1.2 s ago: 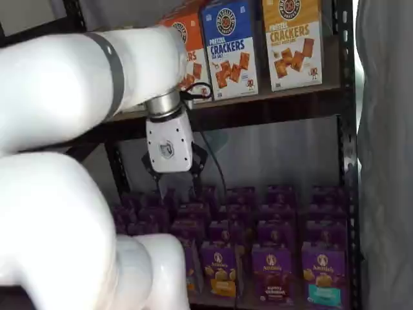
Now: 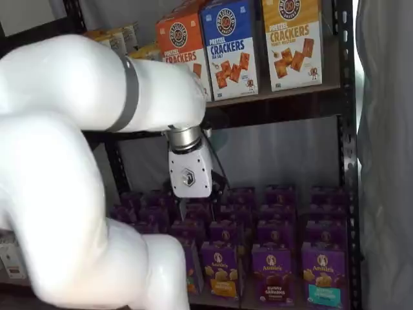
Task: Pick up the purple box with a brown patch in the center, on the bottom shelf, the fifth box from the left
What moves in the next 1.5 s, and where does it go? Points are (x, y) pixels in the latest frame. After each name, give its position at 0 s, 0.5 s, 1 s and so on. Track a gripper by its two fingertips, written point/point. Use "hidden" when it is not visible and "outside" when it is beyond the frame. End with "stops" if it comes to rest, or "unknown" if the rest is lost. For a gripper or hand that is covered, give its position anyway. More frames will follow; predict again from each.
gripper: (186, 215)/(217, 215) (203, 230)/(232, 230) (217, 243)/(246, 243) (225, 246)/(252, 246)

